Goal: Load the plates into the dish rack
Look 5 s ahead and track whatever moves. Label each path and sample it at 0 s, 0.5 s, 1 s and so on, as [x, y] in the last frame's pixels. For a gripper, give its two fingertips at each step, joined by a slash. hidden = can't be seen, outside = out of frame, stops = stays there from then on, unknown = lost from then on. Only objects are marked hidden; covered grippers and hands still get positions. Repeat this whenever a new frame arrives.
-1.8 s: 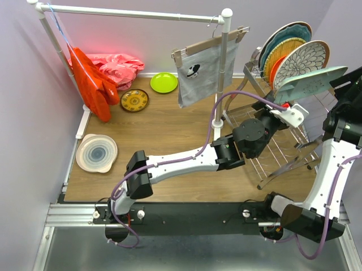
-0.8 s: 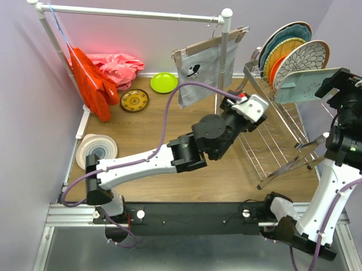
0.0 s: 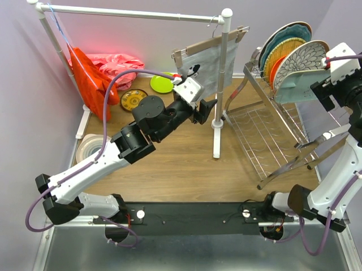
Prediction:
mint green rectangular plate: [309, 86] [309, 86] [309, 86] [309, 86] [309, 86] [309, 86] [309, 86] [308, 87] [307, 85] [304, 76] [307, 73]
robot's left gripper: [203, 87]/[217, 99] [213, 87]/[226, 99] [222, 89]/[235, 99] [223, 90]/[237, 99] [221, 93]/[235, 102] [214, 94]/[228, 104] stops
robot's right gripper: [322, 90]/[351, 72] [329, 89]/[351, 66] [328, 83]/[344, 60] [323, 79]/[337, 56] [317, 78]/[330, 56] [312, 80]/[325, 59] [313, 75]/[319, 63] [315, 72]/[317, 68] [315, 71]/[317, 67] [317, 61]/[318, 59] [314, 65]/[315, 63]

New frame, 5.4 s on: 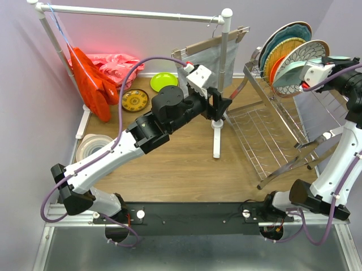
mint green rectangular plate: [311, 71] [314, 69] [315, 68] [315, 69] [316, 71] [317, 76] [316, 77] [315, 78] [313, 78] stops
robot's right gripper: [320, 59]/[321, 58] [323, 56]/[323, 55] [325, 58]/[325, 56] [325, 59]/[326, 58] [327, 62]/[328, 61] [327, 67]/[328, 66] [325, 69]/[325, 68] [322, 68]/[322, 67] stops

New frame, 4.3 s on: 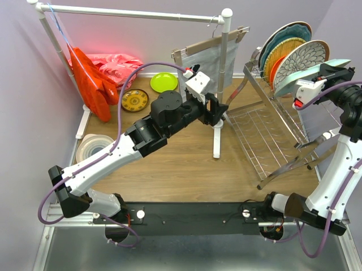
mint green rectangular plate: [312, 78] [311, 79] [310, 79] [309, 80] [308, 82] [308, 83] [308, 84] stops
robot's right gripper: [320, 66]/[320, 65] [319, 67]/[319, 67] [319, 67]/[320, 67] [319, 69]/[319, 69] [319, 71]/[320, 70] stops

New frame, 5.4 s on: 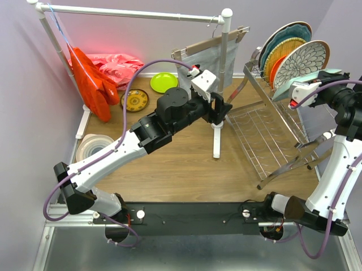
robot's left gripper: [219, 95]/[232, 105] [219, 95]/[232, 105] [219, 95]/[232, 105] [218, 95]/[232, 105] [219, 95]/[232, 105] [219, 96]/[232, 106] [220, 96]/[233, 106] [220, 96]/[233, 106] [221, 96]/[234, 107] [221, 96]/[234, 107] [200, 105]/[213, 115]
robot's right gripper: [320, 73]/[321, 73] [327, 73]/[329, 68] [329, 74]/[334, 60] [329, 72]/[336, 57] [328, 70]/[336, 55] [328, 69]/[337, 54] [328, 73]/[338, 58] [327, 76]/[337, 61] [319, 85]/[330, 70] [309, 97]/[322, 81] [275, 119]/[293, 92]

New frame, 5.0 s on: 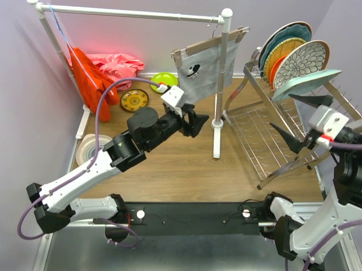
cream plate with blue swirl: [97, 154] [97, 154] [97, 154] [97, 154] [97, 154] [101, 154] [132, 149] [161, 145] [176, 144] stops
robot's left gripper: [195, 106]/[208, 115] [179, 113]/[193, 118] [145, 118]/[158, 114] [120, 142]/[129, 138] [112, 143]/[120, 139] [115, 144]/[115, 144] [155, 139]/[155, 139] [191, 145]/[191, 145] [195, 148]/[201, 149] [156, 142]/[165, 140] [156, 136]/[161, 136]
robot's right gripper: [271, 121]/[289, 94] [274, 105]/[288, 82] [310, 28]/[328, 10] [308, 33]/[327, 19] [302, 44]/[320, 32] [301, 46]/[319, 33] [297, 52]/[314, 39] [295, 57]/[311, 45] [294, 59]/[310, 46] [293, 62]/[309, 49] [291, 66]/[307, 53]

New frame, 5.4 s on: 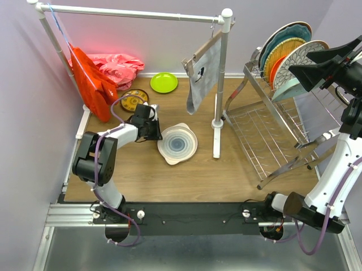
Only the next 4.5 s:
cream plate with blue swirl: [178, 144] [178, 145] [182, 140] [204, 116] [222, 95] [225, 88] [226, 87] [228, 89] [229, 98] [229, 104]
robot's left gripper: [161, 138]/[162, 138] [158, 146]/[158, 146] [162, 135]/[162, 135] [182, 106]/[182, 106] [195, 88]/[195, 88] [197, 83]/[197, 83] [197, 83]/[207, 84] [203, 95]/[208, 102] [210, 93]/[212, 95] [210, 89]/[213, 92]
robot's right gripper: [291, 66]/[307, 53] [291, 65]/[307, 53] [298, 49]/[311, 40] [279, 56]/[287, 47] [252, 72]/[257, 65] [236, 84]/[240, 83] [237, 80]/[239, 80] [238, 86]/[238, 84] [241, 84]/[241, 81] [248, 78]/[248, 77]

